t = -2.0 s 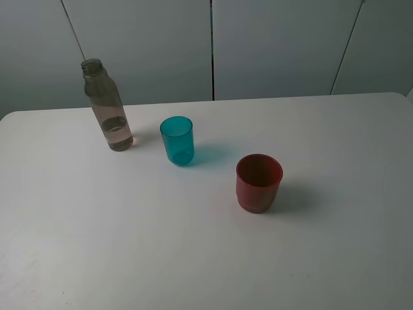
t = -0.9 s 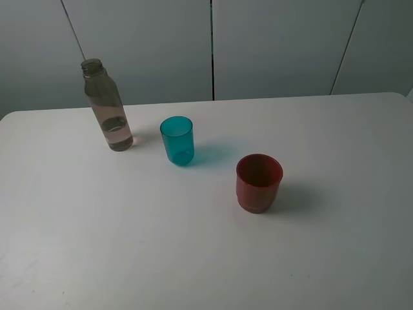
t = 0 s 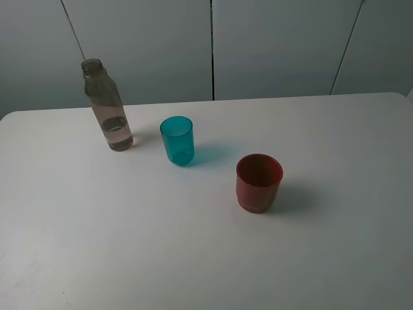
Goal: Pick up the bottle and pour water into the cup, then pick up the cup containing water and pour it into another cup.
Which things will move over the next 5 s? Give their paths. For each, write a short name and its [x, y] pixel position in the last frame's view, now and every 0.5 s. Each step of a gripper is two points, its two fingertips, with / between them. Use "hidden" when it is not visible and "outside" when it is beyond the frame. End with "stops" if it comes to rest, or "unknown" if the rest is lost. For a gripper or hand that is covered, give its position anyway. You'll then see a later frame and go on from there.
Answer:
smoky transparent bottle: [107, 107] [107, 107] [107, 107] [107, 106] [107, 105] [110, 103] [114, 102] [117, 102] [114, 95] [106, 88] [94, 110]
black robot gripper: outside [13, 80]/[2, 79] [93, 109]/[56, 105] [109, 113]/[73, 107] [124, 115]/[91, 108] [136, 103]/[101, 100] [136, 100]/[105, 98] [138, 102]/[107, 98] [137, 98]/[105, 91] [132, 95]/[100, 83] [118, 120]/[91, 99]

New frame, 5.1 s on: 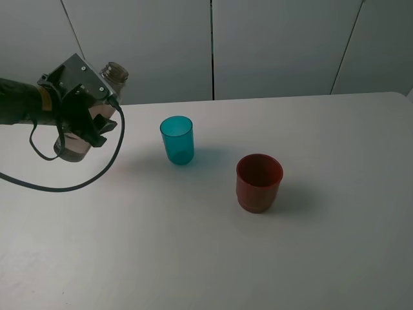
smoky transparent bottle: [92, 113] [96, 120] [86, 121] [86, 97] [96, 90] [110, 89] [118, 100] [119, 103] [117, 96] [117, 92] [118, 84]
black robot gripper: [116, 124]/[89, 101] [119, 132]/[95, 107] [110, 134]/[88, 107] [108, 112]/[90, 83] [113, 107]/[99, 76] [121, 106]/[111, 74] [127, 117]/[121, 85] [127, 120]/[124, 88] [124, 113]/[126, 80] [122, 110]/[128, 74] [122, 101]/[131, 67]

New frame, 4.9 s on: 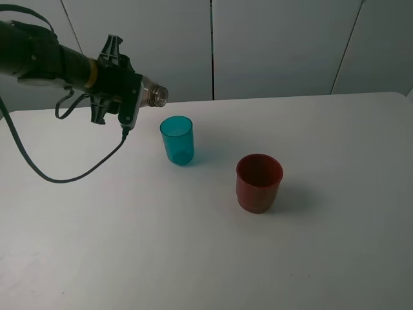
smoky transparent bottle: [118, 85] [119, 84] [119, 84] [119, 80] [120, 75] [120, 74] [121, 71] [123, 68] [125, 67] [131, 69] [138, 70]
black robot gripper: [122, 101]/[131, 67] [122, 101]/[133, 68] [122, 101]/[136, 69] [120, 97]/[137, 68] [120, 92]/[138, 66] [119, 91]/[139, 65] [120, 87]/[141, 63] [120, 84]/[144, 61] [122, 81]/[148, 61] [126, 82]/[154, 63] [132, 82]/[161, 65]

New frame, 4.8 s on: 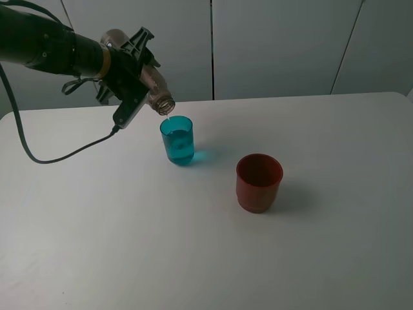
smoky transparent bottle: [137, 71] [138, 67] [141, 67] [142, 66] [135, 65] [103, 85] [106, 104] [107, 112] stops
black robot gripper: [132, 83]/[160, 65] [132, 78]/[162, 63] [134, 78]/[165, 64] [140, 78]/[160, 60] [153, 77]/[130, 56] [128, 90]/[96, 81] [130, 107]/[104, 97] [131, 114]/[108, 103] [132, 116]/[109, 103] [134, 117]/[110, 103] [127, 90]/[99, 78]

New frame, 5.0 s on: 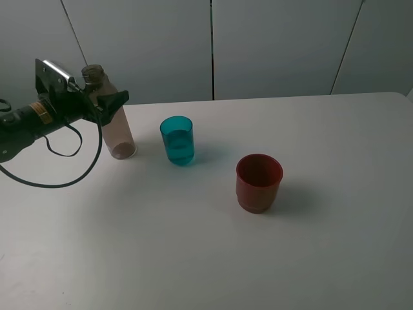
teal translucent cup: [177, 140] [177, 140] [177, 140] [177, 140] [177, 140] [178, 140] [180, 140] [185, 141] [189, 141] stops
black robot gripper: [128, 95]/[101, 83] [115, 35]/[79, 25] [144, 19]/[104, 13] [185, 84]/[149, 70] [180, 150]/[150, 134] [183, 162]/[154, 145] [193, 155]/[164, 139] [199, 157]/[170, 139] [205, 155]/[176, 136] [206, 152]/[183, 130] [206, 149]/[185, 128]

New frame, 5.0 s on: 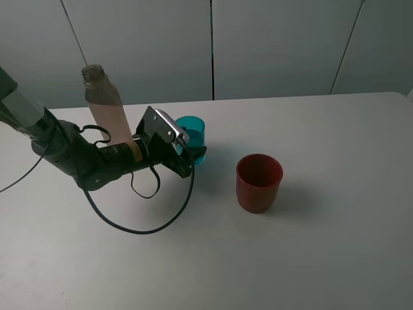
teal translucent cup: [190, 140] [189, 140] [190, 128] [199, 123] [208, 120] [220, 115] [232, 109] [240, 115] [241, 117] [241, 118] [243, 120]
black robot gripper: [206, 149]/[185, 129] [206, 148]/[185, 128] [206, 139]/[188, 116] [211, 142]/[197, 110] [216, 144]/[207, 106] [226, 140]/[220, 98] [235, 135]/[233, 89] [239, 139]/[244, 94] [237, 139]/[248, 96] [234, 140]/[250, 97] [235, 141]/[254, 99]

